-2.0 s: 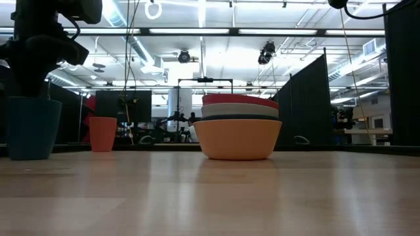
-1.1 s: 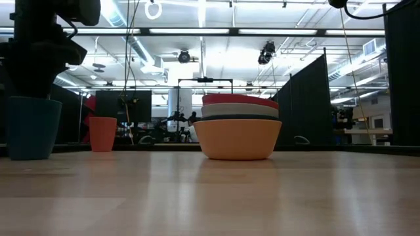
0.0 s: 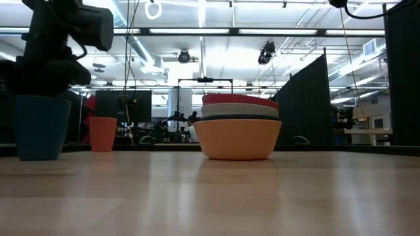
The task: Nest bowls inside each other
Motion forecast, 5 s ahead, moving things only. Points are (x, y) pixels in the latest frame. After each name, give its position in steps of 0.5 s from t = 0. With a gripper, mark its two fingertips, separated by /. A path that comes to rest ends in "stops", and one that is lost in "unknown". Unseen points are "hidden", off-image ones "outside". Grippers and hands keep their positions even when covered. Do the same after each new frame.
dark blue cup: (41, 128) (75, 127) (144, 68) (153, 68) (152, 86) (152, 105) (153, 117) (158, 121) (157, 129) stops
robot's left gripper: (25, 117)/(34, 119) (62, 120)/(62, 120) (139, 74)/(139, 74) (144, 72)/(144, 72) (140, 89)/(140, 89) (143, 101)/(143, 101) (152, 112)/(152, 112) (155, 115)/(155, 115) (153, 123)/(153, 123) (155, 123)/(157, 123) (168, 102)/(176, 96)

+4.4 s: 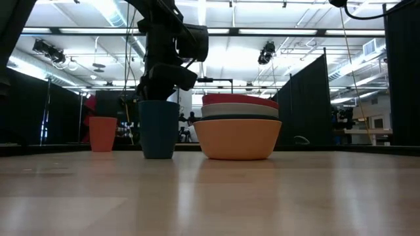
coral red cup: (102, 134) (102, 134) (102, 134) (102, 134) (102, 134) (102, 134) (102, 134) (102, 134) (101, 134) (97, 133) (104, 114)
robot's left gripper: (155, 124)/(156, 124) (166, 106)/(172, 102) (157, 86)/(164, 86) (136, 85)/(144, 91) (117, 87)/(127, 94) (106, 101)/(117, 109) (102, 113)/(113, 120) (103, 116)/(113, 122) (101, 123)/(111, 129) (101, 133)/(104, 134) (108, 121)/(108, 121)

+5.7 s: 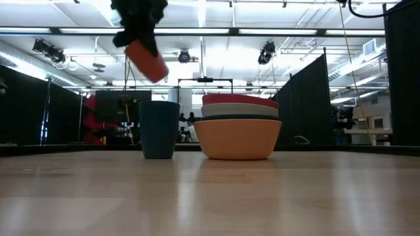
coral red cup: (147, 60) (120, 44) (105, 54) (111, 66) (115, 79) (119, 92) (103, 97) (91, 98) (90, 105) (92, 113) (94, 121)
robot's left gripper: (155, 57)/(155, 57) (131, 40)/(131, 40) (104, 52)/(104, 52) (105, 64)/(105, 64) (100, 85)/(100, 85) (125, 93)/(125, 93) (109, 98)/(109, 98) (97, 97)/(97, 97) (95, 108)/(95, 108) (93, 118)/(93, 118) (96, 120)/(96, 120)

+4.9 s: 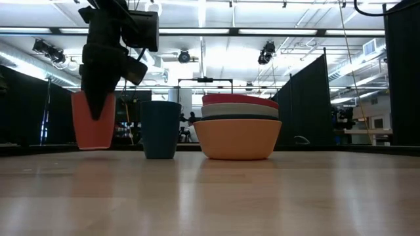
coral red cup: (94, 120) (94, 123) (95, 126) stops
robot's left gripper: (96, 119)/(96, 119) (95, 128)/(95, 128) (95, 129)/(97, 127) (110, 113)/(113, 108) (130, 80)/(135, 71) outside outside outside outside outside outside

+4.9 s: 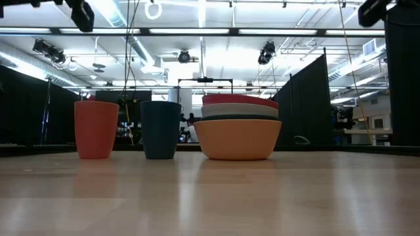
robot's left gripper: outside (116, 9)/(116, 9) (117, 29)/(117, 29) (116, 46)/(116, 46) stops
robot's right gripper: outside (353, 1)/(353, 1) (345, 28)/(345, 28) (341, 50)/(341, 50) (340, 51)/(340, 51) stops

